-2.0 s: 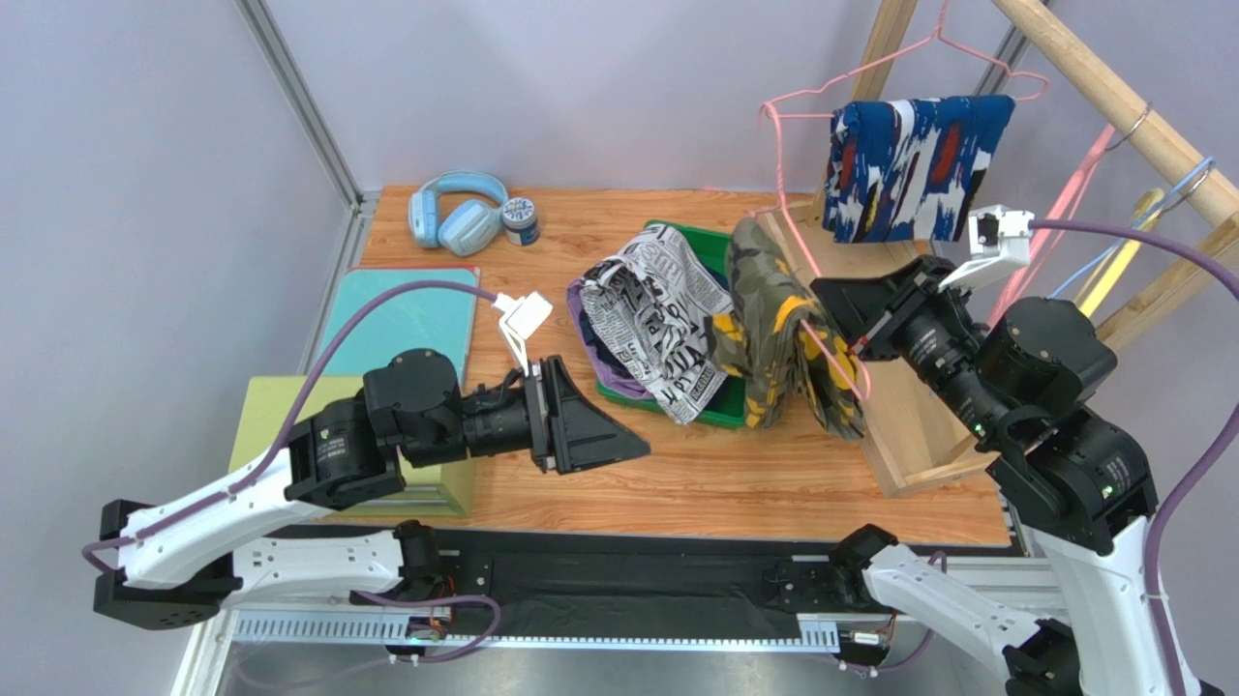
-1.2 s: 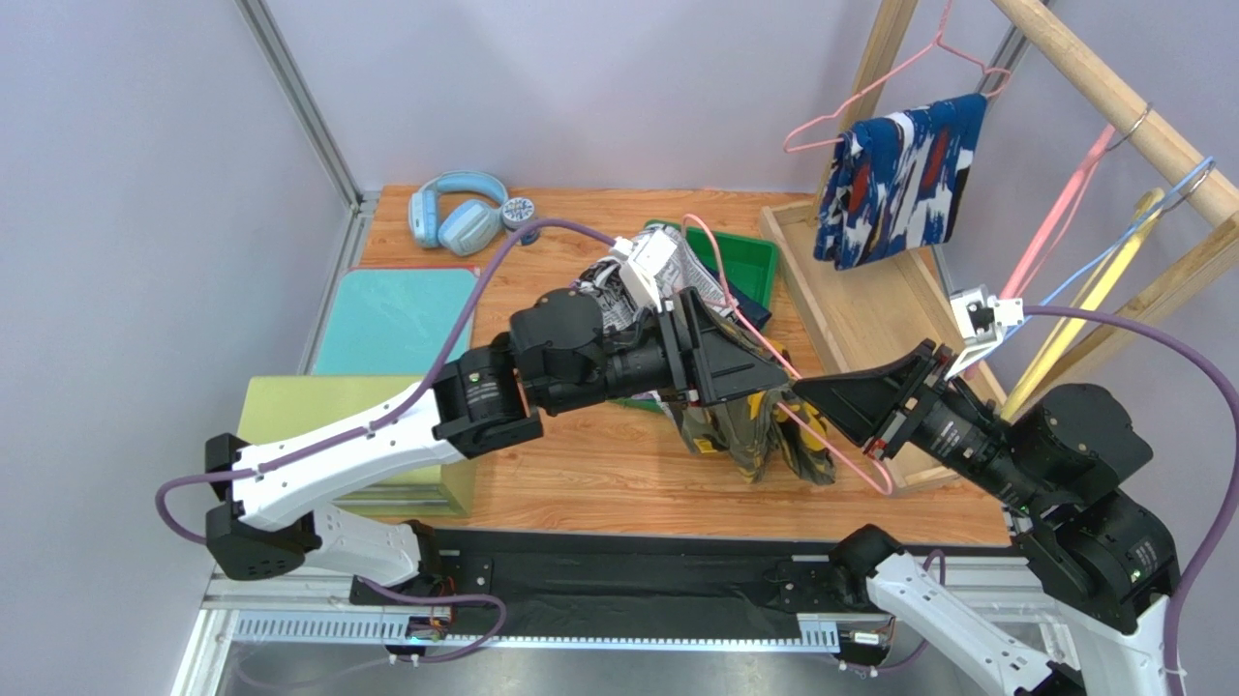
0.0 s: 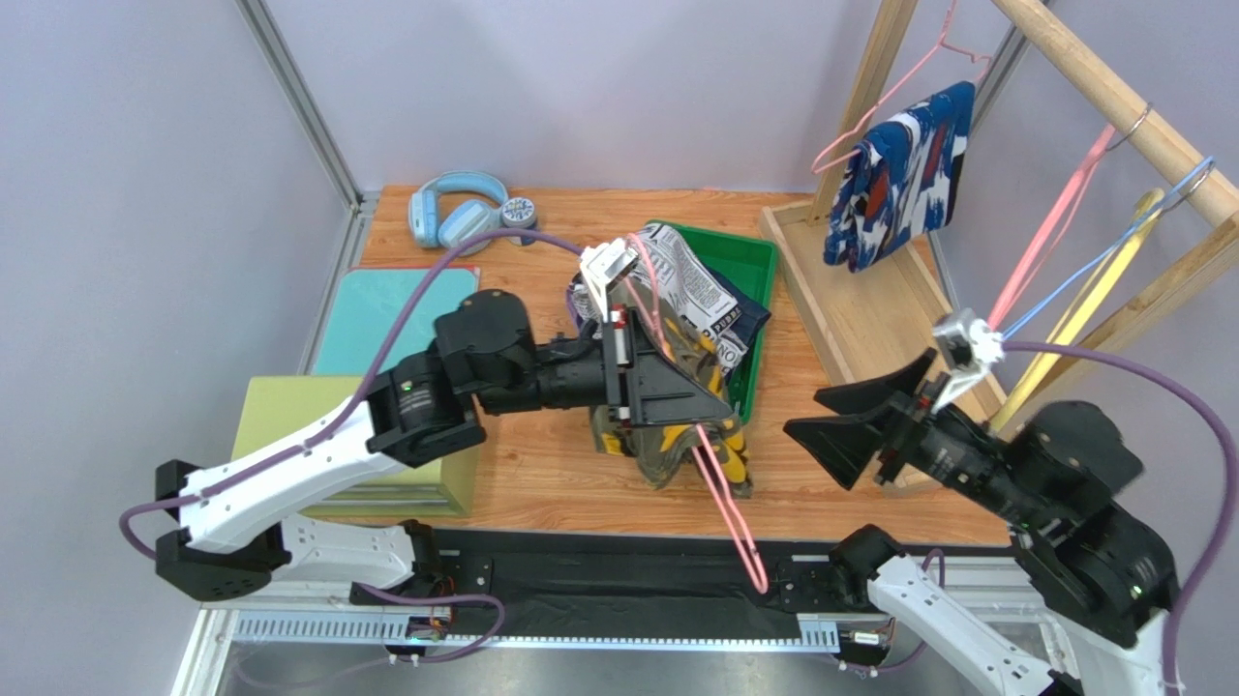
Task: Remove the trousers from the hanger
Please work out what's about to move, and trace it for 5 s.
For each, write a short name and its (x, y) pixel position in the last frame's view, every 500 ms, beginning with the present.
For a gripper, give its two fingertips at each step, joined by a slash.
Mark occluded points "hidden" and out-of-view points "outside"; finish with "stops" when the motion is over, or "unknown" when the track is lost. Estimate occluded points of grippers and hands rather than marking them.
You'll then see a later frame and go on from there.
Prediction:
camouflage trousers: (668, 400) (472, 429) (434, 408) (415, 411) (413, 411) (459, 419) (461, 410) (450, 413) (449, 492) (428, 495) (394, 476)
pink wire hanger: (691, 418) (528, 398) (393, 425) (382, 432) (381, 447) (400, 469) (412, 473) (371, 465) (330, 443) (324, 446) (320, 448)
blue patterned trousers: (898, 178) (889, 168) (879, 174) (895, 172) (871, 170) (910, 172) (873, 170) (897, 172) (893, 174) (880, 169) (905, 173)
left gripper: (734, 410)/(732, 416) (580, 395)/(578, 402) (451, 417)/(449, 425) (433, 425)/(431, 433) (430, 454)/(428, 462) (450, 515)/(446, 523) (462, 518)/(458, 526) (417, 502)/(414, 510) (368, 452)/(366, 460) stops
right gripper: (815, 394)/(784, 425) (702, 408)/(684, 466) (581, 455)/(552, 542) (521, 450)/(481, 539) (513, 427)/(457, 531) (507, 427)/(457, 519) (493, 471)/(473, 500) (484, 475)/(478, 488) (479, 508)/(476, 518) (432, 521)/(430, 531) (391, 518)/(389, 528)

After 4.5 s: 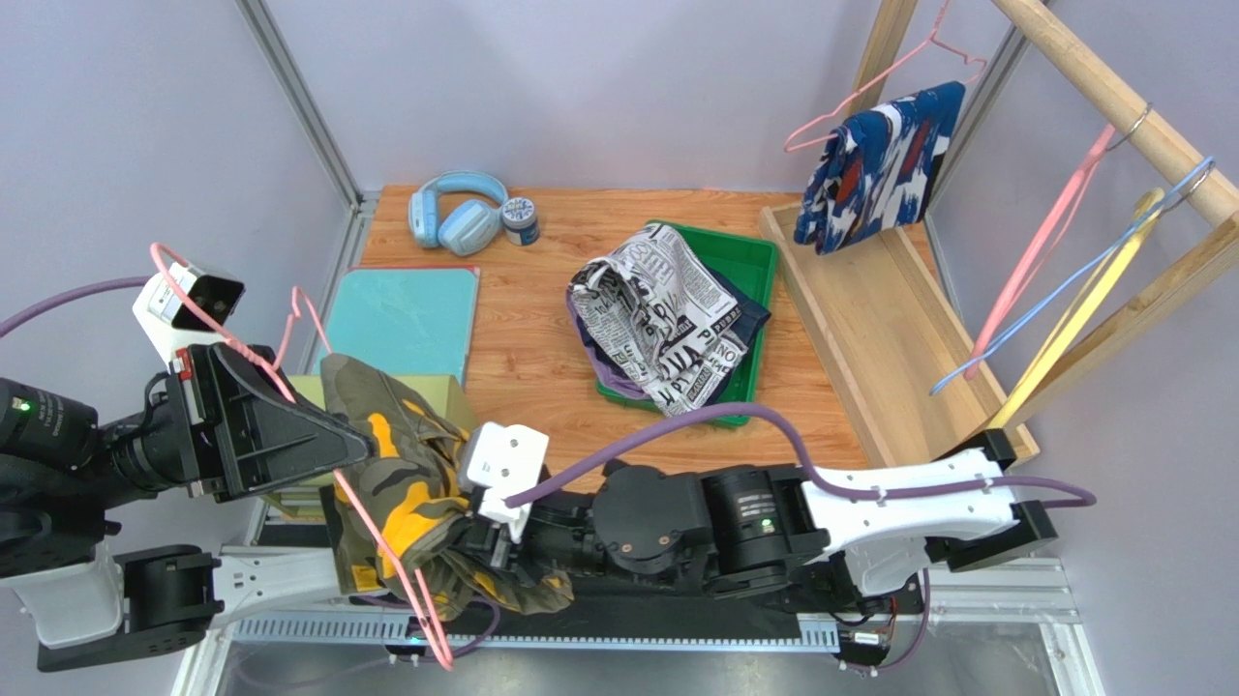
camouflage trousers: (426, 495) (391, 474) (389, 441) (388, 525) (399, 504) (414, 458) (444, 414) (581, 362) (655, 440) (635, 509) (636, 522)
pink wire hanger: (323, 447) (319, 448) (310, 456) (270, 455) (295, 444) (320, 448) (325, 452) (321, 451) (413, 418) (421, 421) (421, 433)
blue patterned trousers: (879, 168) (908, 174) (870, 170) (902, 172) (882, 172) (896, 169) (890, 175) (890, 172) (904, 175) (878, 172) (892, 168)
left gripper: (374, 445)/(372, 452) (368, 452)/(366, 460) (354, 452)/(353, 460) (304, 443)/(302, 451) (347, 448)/(345, 456) (374, 453)/(372, 461) (379, 460)/(377, 468) (382, 464)/(380, 471) (477, 451)/(475, 459) (482, 457)/(480, 465) (481, 469)/(479, 476)
right gripper: (428, 522)/(426, 532) (388, 518)/(386, 528) (397, 484)/(393, 494) (406, 511)/(401, 520) (404, 458)/(398, 465) (458, 378)/(452, 386) (505, 304)/(499, 312) (640, 207)/(634, 214) (637, 336)/(633, 344) (640, 443)/(637, 451) (657, 487)/(656, 497)

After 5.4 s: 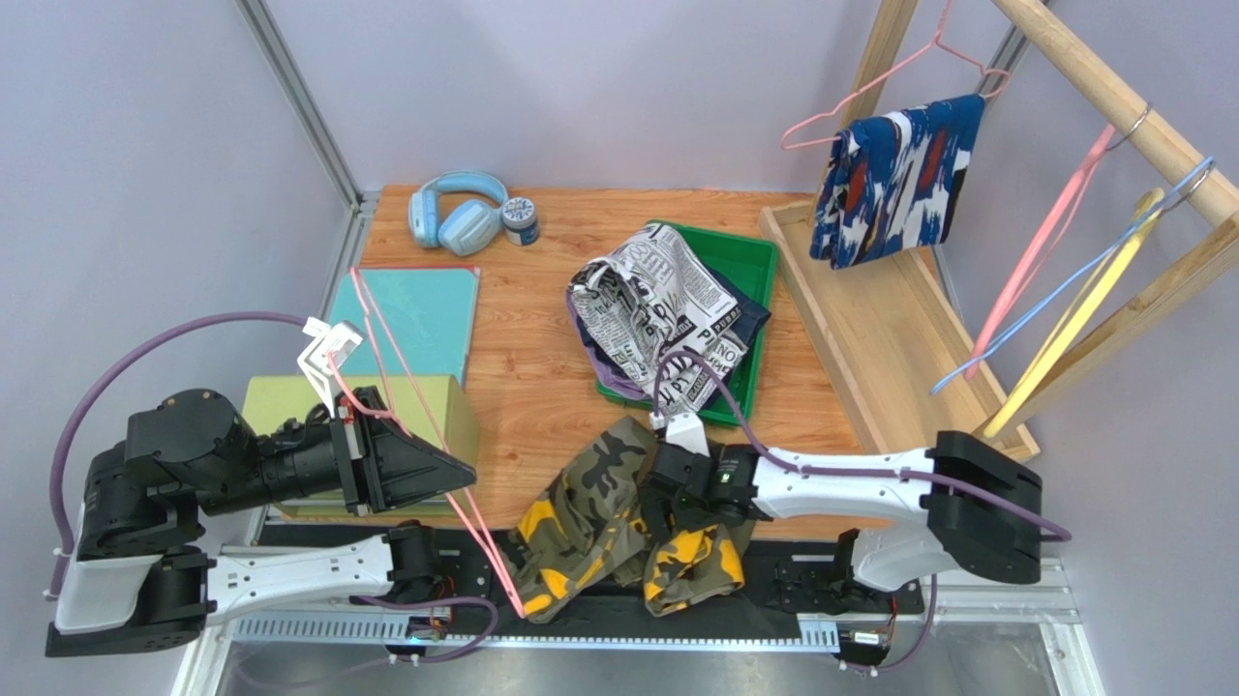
camouflage trousers: (627, 522) (597, 518) (638, 456) (648, 340) (660, 400) (666, 397) (688, 398) (697, 392) (696, 383) (703, 338) (726, 334)
newspaper-print garment: (662, 319) (662, 319) (662, 319) (662, 319) (638, 323) stops
right gripper: (641, 505)/(643, 520) (599, 505)/(601, 512) (640, 395)/(638, 402) (693, 156)/(690, 164) (661, 259)/(667, 263) (660, 294)/(705, 333) (618, 432)/(623, 488) (554, 515)/(574, 553) (570, 501)/(574, 512) (638, 315)/(641, 323) (672, 259)/(679, 271)

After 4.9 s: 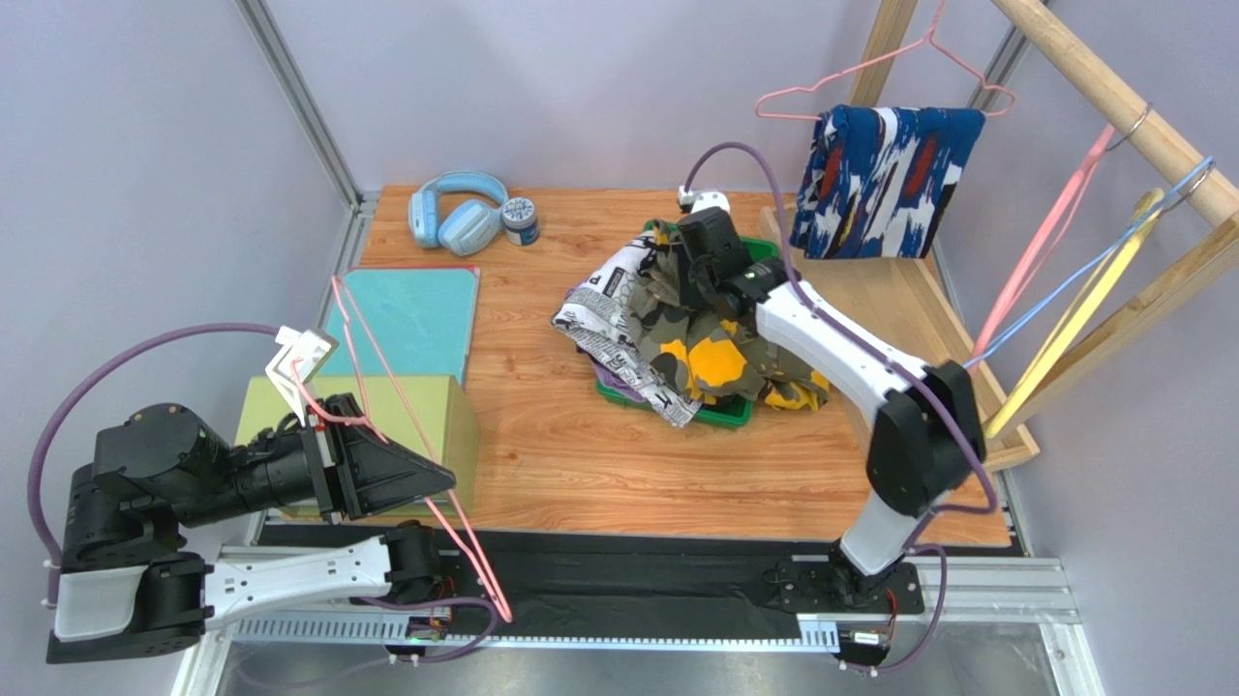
pink wire hanger: (401, 445) (447, 443) (500, 431) (542, 426) (568, 428) (568, 420) (638, 338) (792, 213) (943, 150) (977, 137) (976, 141)
left gripper: (455, 476)/(453, 483) (501, 476)/(499, 483) (556, 470)/(554, 476) (595, 466)/(593, 472) (619, 468)/(617, 476) (614, 462)/(616, 478) (500, 432)/(500, 449) (498, 447)/(505, 460) (511, 462)/(513, 470) stops
right gripper: (674, 259)/(679, 265) (658, 255)/(672, 322) (698, 335)/(717, 410) (650, 475)/(648, 541) (613, 521)/(601, 571) (594, 521)/(590, 536) (603, 434)/(604, 440) (699, 275)/(701, 282) (835, 202)/(837, 210) (872, 167)/(874, 175) (875, 174)/(877, 182)

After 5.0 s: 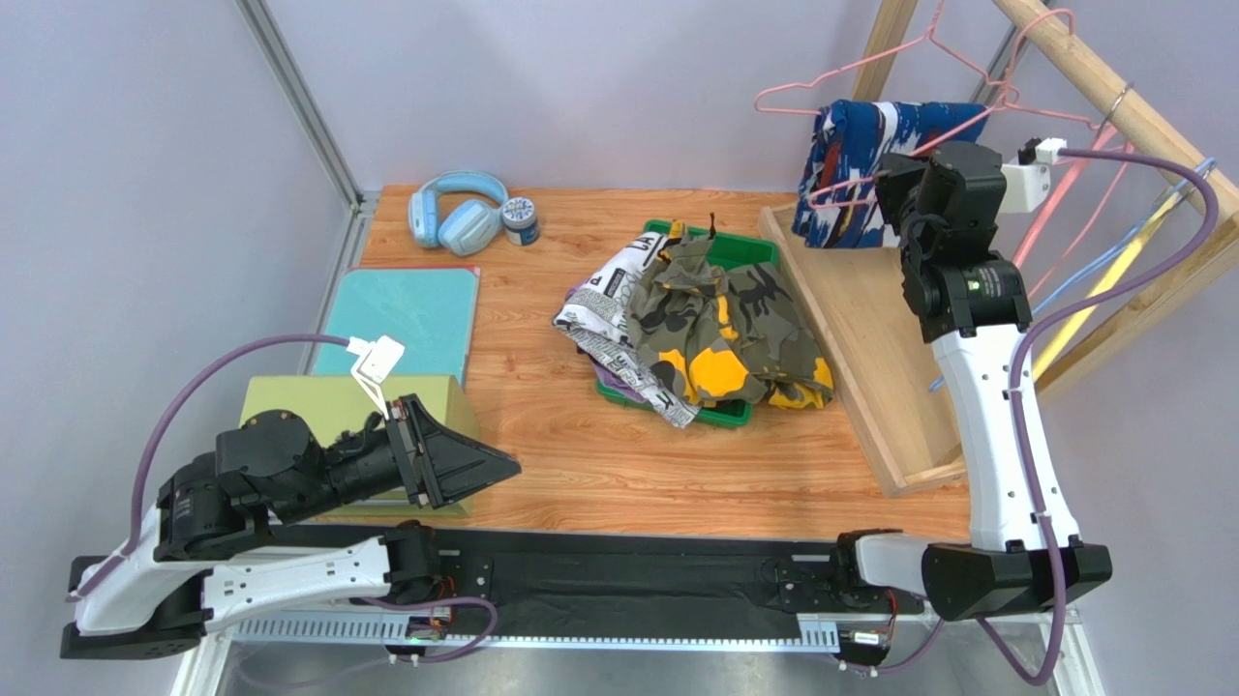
pink wire hanger: (976, 141) (987, 149) (978, 172) (972, 159) (994, 177) (984, 169) (987, 174) (995, 181) (992, 172) (986, 178) (979, 180)
blue patterned trousers: (887, 172) (902, 168) (885, 180) (902, 165) (889, 179) (896, 169) (896, 176) (884, 175) (877, 155) (860, 143) (820, 156)
pink wire hanger: (894, 73) (904, 72) (893, 75) (904, 70) (895, 75) (900, 72) (900, 75) (891, 70) (880, 58) (854, 46) (814, 53)
left gripper: (519, 464)/(519, 470) (521, 466)/(521, 472) (521, 468)/(521, 476) (532, 468)/(532, 476) (544, 468)/(544, 476) (526, 473)/(526, 481) (519, 470)/(519, 478) stops
right gripper: (875, 174)/(877, 182) (887, 164)/(888, 186) (868, 183)/(887, 229) (890, 212)/(921, 254) (809, 109)/(843, 146) (798, 64)/(824, 117) (816, 56)/(830, 96) (832, 59)/(834, 69) (831, 54)/(833, 62) (819, 40)/(821, 48) (792, 42)/(794, 49)

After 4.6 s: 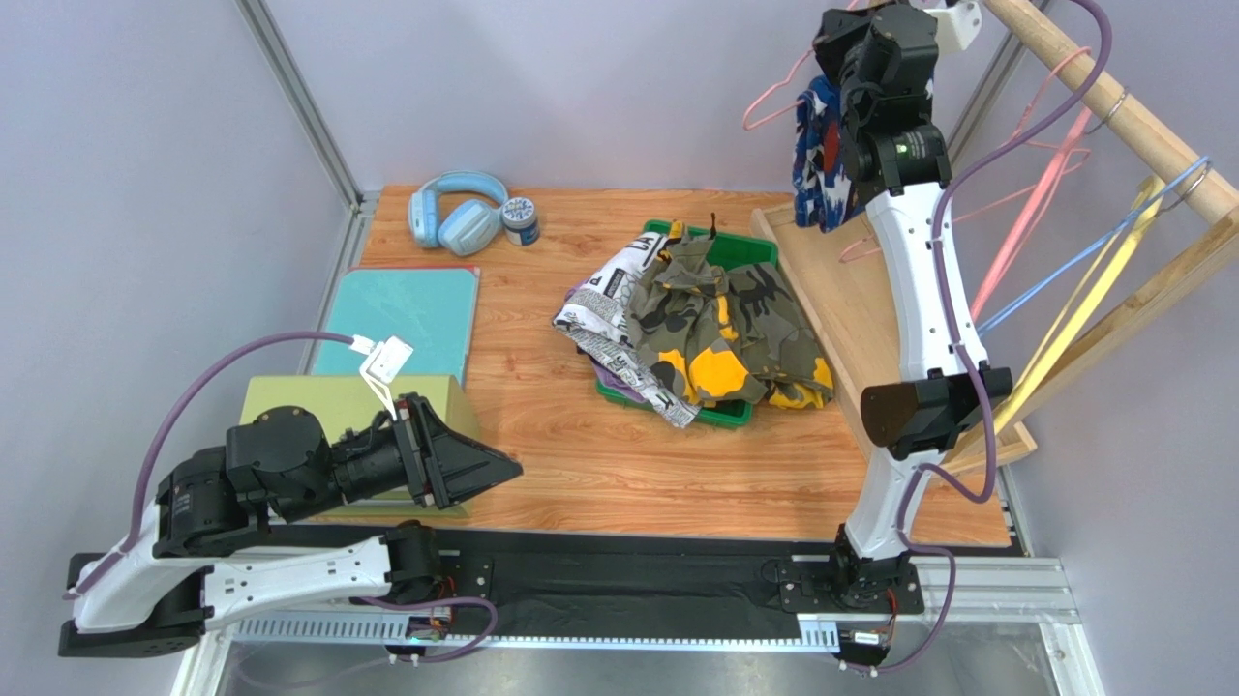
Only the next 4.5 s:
blue patterned trousers: (854, 141) (806, 162) (697, 205) (556, 355) (570, 475) (573, 415) (539, 467) (539, 428) (508, 484) (500, 476)
pink wire hanger: (844, 43) (802, 58) (687, 125) (586, 272) (588, 392) (596, 380) (584, 404) (569, 409) (551, 428) (532, 450)
left gripper: (521, 466)/(521, 472) (519, 464)/(519, 472) (487, 438)/(483, 457) (439, 407)/(405, 439) (533, 402)/(520, 424) (557, 387)/(558, 398) (573, 360)/(571, 366) (562, 379)/(560, 385) (549, 396)/(547, 402) (530, 407)/(528, 414)
right gripper: (815, 35)/(817, 43) (782, 44)/(784, 52) (664, 109)/(666, 115) (574, 249)/(576, 257) (575, 385)/(577, 391) (590, 368)/(592, 376) (578, 396)/(580, 403) (558, 405)/(560, 411) (555, 420)/(554, 435) (625, 397)/(599, 467)

